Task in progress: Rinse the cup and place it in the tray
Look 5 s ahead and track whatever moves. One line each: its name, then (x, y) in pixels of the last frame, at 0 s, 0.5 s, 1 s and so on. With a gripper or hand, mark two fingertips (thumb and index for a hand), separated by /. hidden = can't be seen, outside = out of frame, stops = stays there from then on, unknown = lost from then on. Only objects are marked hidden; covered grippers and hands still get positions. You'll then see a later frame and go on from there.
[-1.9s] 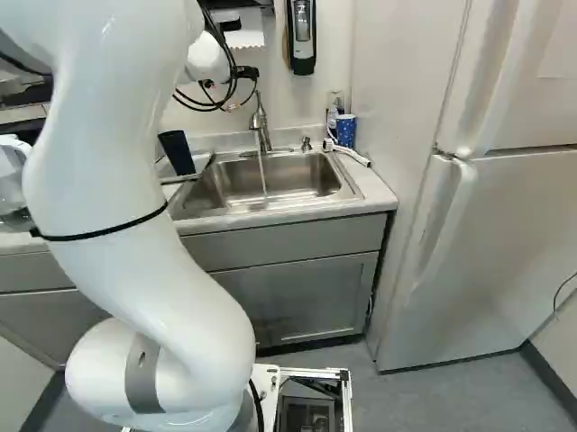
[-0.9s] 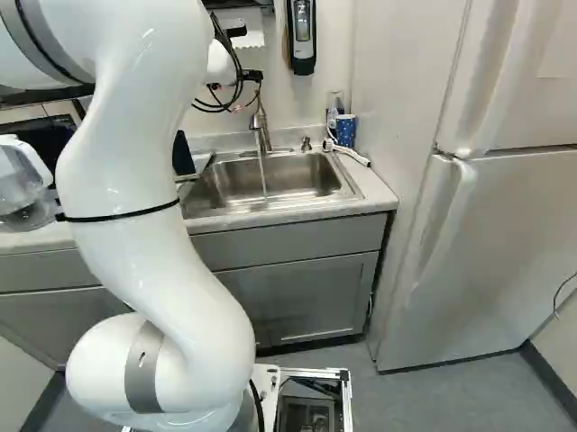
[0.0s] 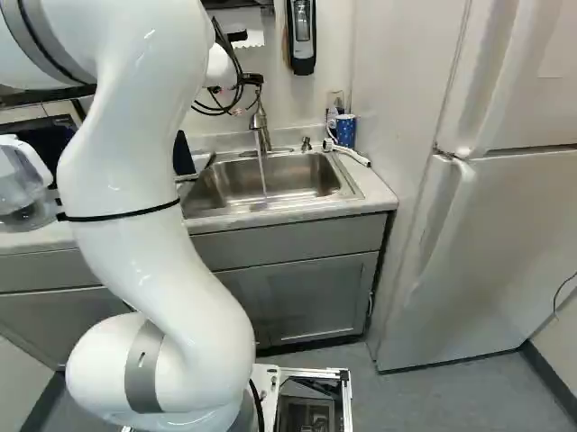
black robot gripper: (221, 93)/(261, 87) (221, 93)/(261, 87) (221, 93)/(261, 87) (222, 93)/(261, 88) (222, 94)/(261, 89) (221, 96)/(261, 91) (220, 99)/(261, 93) (219, 100)/(260, 94) (215, 99)/(256, 93) (206, 100)/(248, 93) (201, 109)/(245, 102)

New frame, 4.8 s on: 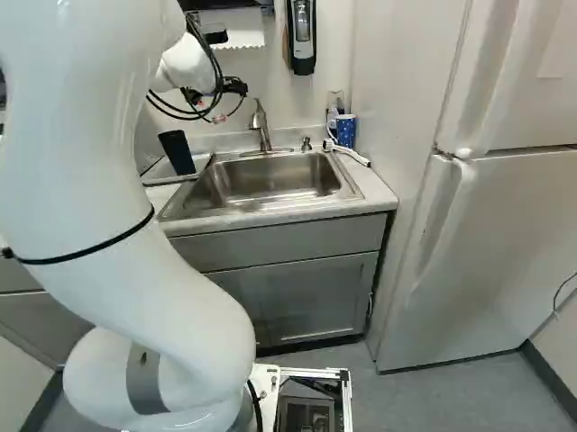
black robot gripper: (201, 103)/(245, 96) (201, 118)/(244, 111) (201, 134)/(244, 126) (206, 148)/(250, 140) (221, 159)/(265, 151) (231, 162)/(275, 154) stops

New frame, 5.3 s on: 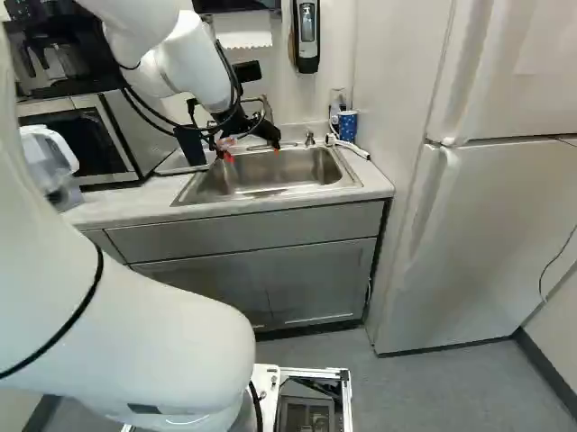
metal faucet handle: (266, 102) (270, 100) (275, 98) (279, 96) stops
gray game controller: hidden hidden hidden (572, 288) (562, 275) (563, 288) (565, 295) (567, 302) (568, 306) (569, 296) hidden
black robot gripper: (232, 162)/(276, 154) (232, 162)/(276, 154) (232, 162)/(276, 154) (232, 162)/(276, 154) (232, 162)/(276, 154) (232, 163)/(276, 155) (232, 168)/(276, 161) (233, 173)/(277, 166) (234, 179)/(277, 173) (235, 187)/(280, 182) (238, 195)/(283, 191)
human hand on the left: outside outside (568, 317)/(571, 326) (554, 306)/(564, 320) (541, 290)/(545, 305) (556, 279)/(539, 312) (553, 295)/(541, 322) (551, 310)/(544, 332) (549, 322)/(546, 339) outside outside
human hand on the right: outside outside (574, 269)/(575, 285) (564, 260)/(566, 279) (554, 253)/(549, 269) (553, 269)/(547, 281) (553, 275)/(548, 289) (552, 282)/(550, 297) (555, 284)/(554, 300) (570, 270)/(571, 282) outside

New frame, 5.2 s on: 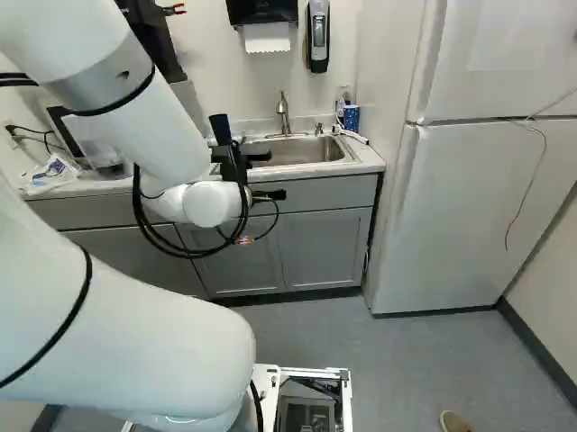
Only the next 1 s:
black robot gripper: (239, 198)/(285, 194) (240, 207)/(287, 202) (240, 212)/(288, 205)

